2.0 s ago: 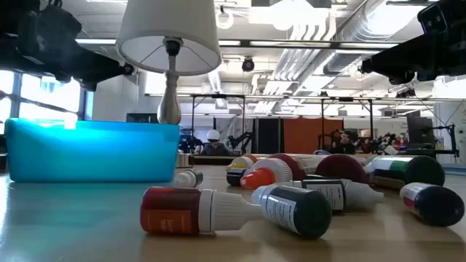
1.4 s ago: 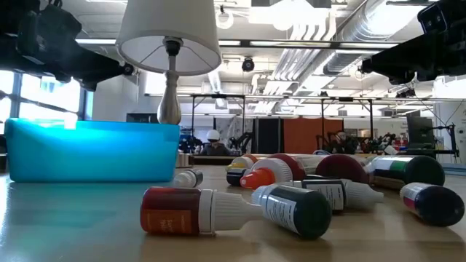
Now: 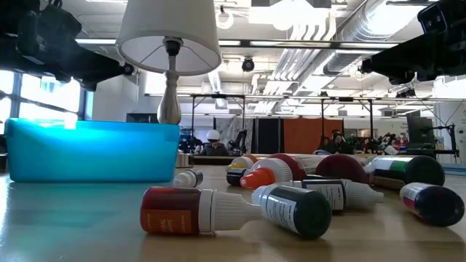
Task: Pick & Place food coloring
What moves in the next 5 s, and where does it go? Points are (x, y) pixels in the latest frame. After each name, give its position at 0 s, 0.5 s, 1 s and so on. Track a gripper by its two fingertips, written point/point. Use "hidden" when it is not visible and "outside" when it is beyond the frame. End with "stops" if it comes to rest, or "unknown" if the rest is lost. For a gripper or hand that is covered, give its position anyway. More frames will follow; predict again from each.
robot's left gripper: (123, 72)/(117, 67) (123, 72)/(117, 67) (123, 69)/(117, 63) (124, 34)/(119, 25) (125, 37)/(121, 27) (126, 41)/(125, 32) (124, 36)/(123, 26) (117, 11)/outside stops
robot's right gripper: (368, 66)/(360, 69) (367, 66)/(360, 69) (368, 66)/(360, 69) (368, 66)/(360, 69) (370, 53)/(362, 58) (358, 40)/(357, 45) (357, 88)/(360, 95) (342, 58)/(344, 70) (361, 146)/(372, 154) (331, 127)/(341, 137) (345, 118)/(352, 127)

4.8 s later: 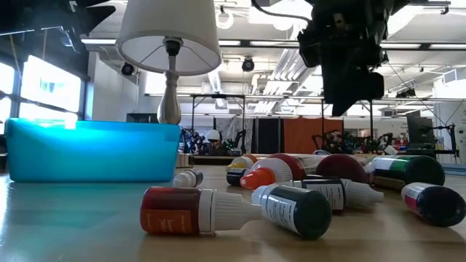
green food coloring bottle: (404, 171) (404, 171) (404, 171) (404, 171) (404, 171) (406, 171) (415, 172) (429, 173) (432, 174) (439, 174) (443, 173)
robot's right gripper: (327, 110)/(333, 121) (355, 131)/(369, 138) (353, 156)/(370, 160) (344, 155)/(362, 160) (354, 169)/(374, 175) (368, 192)/(389, 197) (374, 194)/(390, 198) (370, 193)/(379, 196) (367, 187)/(381, 193) (391, 190)/(406, 195) (380, 187)/(396, 193)

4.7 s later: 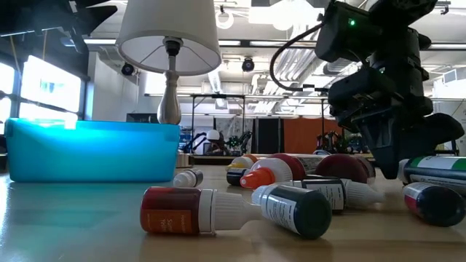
green food coloring bottle: (443, 173) (442, 173) (440, 173) (439, 173) (439, 173) (439, 173) (447, 171) (455, 172) (461, 173) (462, 178) (398, 154)
robot's right gripper: (398, 191)/(413, 196) (361, 182)/(377, 190) (370, 172)/(385, 180) (338, 169)/(348, 175) (384, 152)/(397, 159) (396, 161)/(411, 167) (404, 183)/(420, 188) (428, 187)/(439, 193) (452, 188)/(464, 193) outside (344, 152)/(353, 160)

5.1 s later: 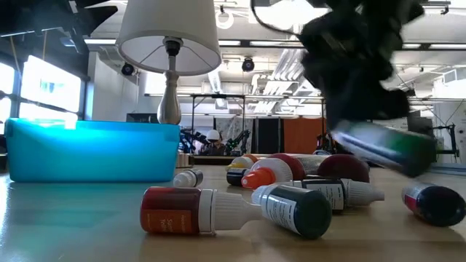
green food coloring bottle: (382, 147) (391, 157) (400, 167) (403, 171) (403, 171) (409, 171) (372, 141) (269, 86) (166, 82) (159, 132) (168, 137)
blue plastic bin: (92, 151) (92, 151) (92, 151) (92, 151) (92, 151) (92, 151) (92, 151) (92, 151) (93, 151) (98, 152) (107, 152)
robot's right gripper: (313, 130)/(321, 138) (236, 63)/(236, 64) (320, 90)/(317, 96) (363, 143)/(349, 143) (366, 168)/(354, 166) (374, 199)/(361, 194) (369, 190)/(364, 187) (185, 43)/(192, 47) (148, 83)/(156, 86) (151, 115)/(160, 116) (151, 111)/(167, 112)

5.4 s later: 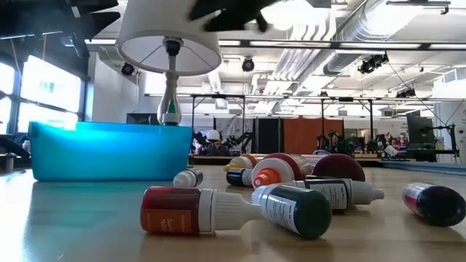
orange food coloring bottle: (319, 165) (319, 165) (319, 165) (322, 166) (332, 161) (295, 117) (187, 58) (183, 91) (180, 124) (186, 137) (197, 138)
blue plastic bin: (111, 152) (111, 152) (111, 152) (111, 152) (111, 152) (111, 152) (113, 152) (123, 152) (133, 152) (142, 152) (149, 152)
robot's right gripper: (203, 34)/(216, 42) (291, 134)/(306, 136) (294, 155)/(310, 156) (295, 184)/(311, 183) (300, 185)/(308, 184) (250, 104)/(257, 109) (158, 55)/(168, 59) (156, 101)/(167, 102) (167, 118)/(178, 118) (177, 119)/(192, 117) (185, 51)/(199, 49)

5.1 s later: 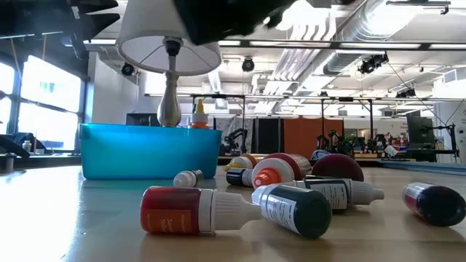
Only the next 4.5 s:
yellow food coloring bottle: (256, 164) (256, 164) (256, 164) (258, 165) (257, 156) (243, 131) (225, 104) (206, 77) (204, 109) (202, 135)
blue plastic bin: (150, 152) (150, 152) (150, 152) (150, 152) (150, 152) (150, 152) (150, 152) (150, 152) (156, 152) (160, 152)
robot's right gripper: (196, 45)/(209, 41) (235, 84)/(232, 89) (248, 153)/(237, 149) (243, 174)/(232, 167) (245, 190)/(236, 184) (168, 70)/(169, 73) (181, 41)/(185, 44) (193, 63)/(198, 66) (188, 95)/(193, 97) (190, 118)/(199, 119)

